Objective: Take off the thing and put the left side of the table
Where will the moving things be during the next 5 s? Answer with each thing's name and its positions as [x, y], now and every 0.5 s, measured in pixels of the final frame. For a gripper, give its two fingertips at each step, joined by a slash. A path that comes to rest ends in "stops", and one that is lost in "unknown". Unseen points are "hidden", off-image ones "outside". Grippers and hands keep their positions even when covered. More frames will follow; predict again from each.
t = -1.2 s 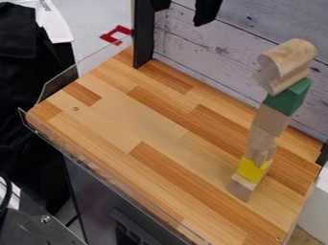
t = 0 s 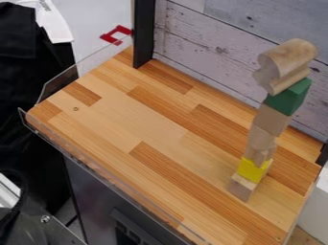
rounded wooden block: [285, 66] [285, 66] [285, 66] [285, 66] [285, 66] [285, 66] [285, 66] [288, 55] [291, 45] [223, 9] [164, 46]
black robot gripper: outside outside [316, 21]/[326, 46] [302, 30]/[326, 57] [277, 33]/[322, 60] [264, 32]/[309, 58] [255, 48]/[296, 74] [264, 42]/[298, 63] [273, 36]/[300, 53] [202, 4]/[227, 18] [148, 45]/[173, 55]

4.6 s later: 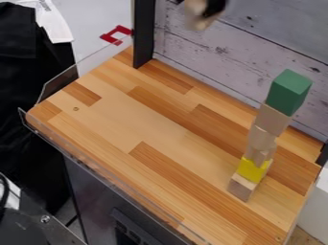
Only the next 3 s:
rounded wooden block: [204, 7] [159, 51] [137, 77] [121, 100] [124, 111] [129, 119] [129, 119]
black robot gripper: [183, 2]/[208, 15] [144, 50]/[169, 60] [121, 77]/[145, 86] [105, 96]/[128, 107] [109, 105]/[137, 116] [115, 94]/[150, 105] [115, 44]/[153, 53]

